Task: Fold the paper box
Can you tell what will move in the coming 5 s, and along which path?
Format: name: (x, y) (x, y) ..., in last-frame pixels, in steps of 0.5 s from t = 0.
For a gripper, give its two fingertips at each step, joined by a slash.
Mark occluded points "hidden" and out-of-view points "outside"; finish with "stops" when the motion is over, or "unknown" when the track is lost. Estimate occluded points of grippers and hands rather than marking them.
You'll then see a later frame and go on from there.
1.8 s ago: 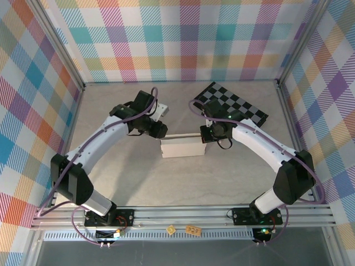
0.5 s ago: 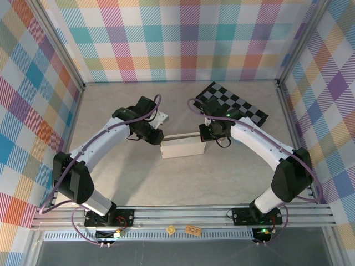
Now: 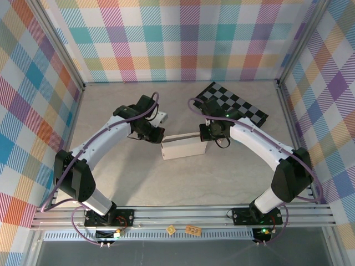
robot's left gripper: (160, 140)/(160, 140) (163, 146)/(163, 146) (163, 145)/(163, 145) (160, 140)/(166, 141) (173, 137)/(178, 147) (176, 143)/(179, 154) (174, 147)/(176, 155) (174, 146)/(175, 151) stops

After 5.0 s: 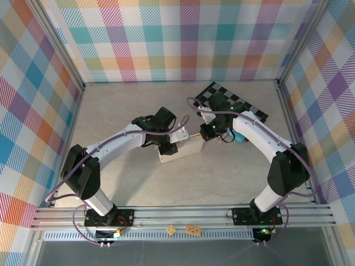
robot's right gripper: (203, 137)/(203, 137) (204, 136)/(205, 136) (205, 136)/(205, 136) (204, 136)/(205, 136) (204, 143)/(211, 142) (201, 125)/(211, 135) (205, 118)/(210, 120) (205, 129)/(210, 127) (204, 132)/(208, 129) (203, 133)/(207, 130) (202, 130)/(205, 129)

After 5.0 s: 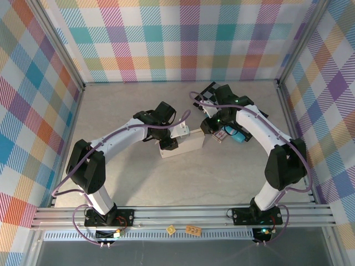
robot's left gripper: (174, 141)/(175, 146) (174, 140)/(175, 145) (174, 140)/(176, 145) (174, 140)/(176, 145) (174, 139)/(176, 145) (173, 136)/(177, 142) (170, 134)/(176, 142) (169, 129)/(175, 128) (173, 142)/(176, 132) (172, 142)/(173, 133) (173, 138)/(173, 132)

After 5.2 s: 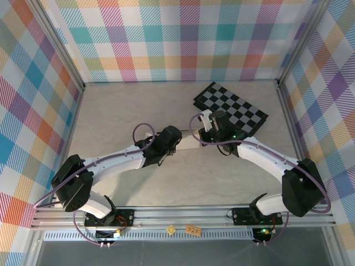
robot's left gripper: (172, 139)/(172, 135) (170, 137)/(171, 124) (171, 139)/(174, 126) (169, 143)/(171, 133) (169, 139)/(170, 133) (168, 138)/(169, 132) (167, 137)/(168, 131) stops
robot's right gripper: (200, 132)/(201, 132) (200, 132)/(200, 132) (200, 132)/(200, 132) (200, 132)/(200, 132) (199, 133)/(199, 133) (199, 133)/(199, 133) (198, 137)/(202, 135) (196, 128)/(207, 133) (194, 131)/(200, 142) (194, 128)/(197, 137) (194, 129)/(197, 138)

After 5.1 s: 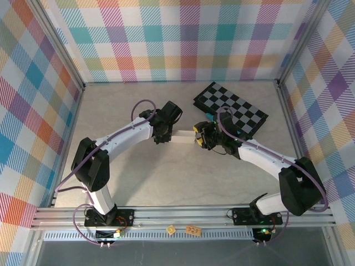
white paper box: (175, 137) (174, 136) (174, 135) (174, 133) (174, 130) (174, 128) (175, 128) (176, 130) (166, 139) (158, 146) (160, 147)
robot's left gripper: (165, 135)/(166, 131) (165, 135)/(165, 130) (165, 133)/(165, 129) (164, 132)/(165, 127) (166, 131)/(166, 125) (167, 130)/(167, 125) (168, 130)/(168, 124) (168, 130)/(168, 126) (159, 140)/(159, 136) (149, 144)/(150, 141) (150, 143)/(151, 140)
robot's right gripper: (194, 129)/(197, 138) (192, 128)/(195, 137) (192, 128)/(193, 135) (192, 127)/(193, 132) (192, 125)/(193, 129) (193, 125)/(194, 128) (194, 126)/(195, 128) (191, 112)/(198, 116) (187, 132)/(192, 124) (178, 144)/(181, 135) (172, 149)/(175, 142)

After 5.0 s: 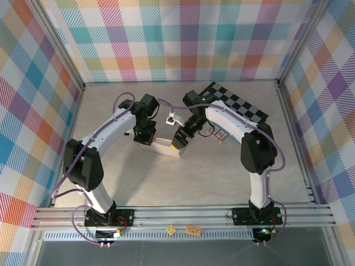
white paper box: (160, 147) (162, 146) (163, 144) (162, 143) (161, 142) (160, 141) (161, 140) (168, 141) (171, 141) stops
robot's left gripper: (150, 143)/(151, 140) (151, 141)/(152, 138) (152, 140)/(153, 137) (152, 139)/(153, 136) (152, 139)/(153, 135) (150, 143)/(152, 131) (138, 130)/(143, 120) (137, 125)/(146, 125) (145, 124)/(151, 126) (148, 125)/(152, 126) (144, 126)/(151, 128)
robot's right gripper: (172, 149)/(175, 142) (170, 151)/(174, 142) (171, 153)/(175, 143) (172, 153)/(176, 141) (174, 147)/(176, 140) (173, 147)/(174, 141) (174, 145)/(175, 140) (182, 146)/(183, 141) (185, 147)/(186, 142) stops

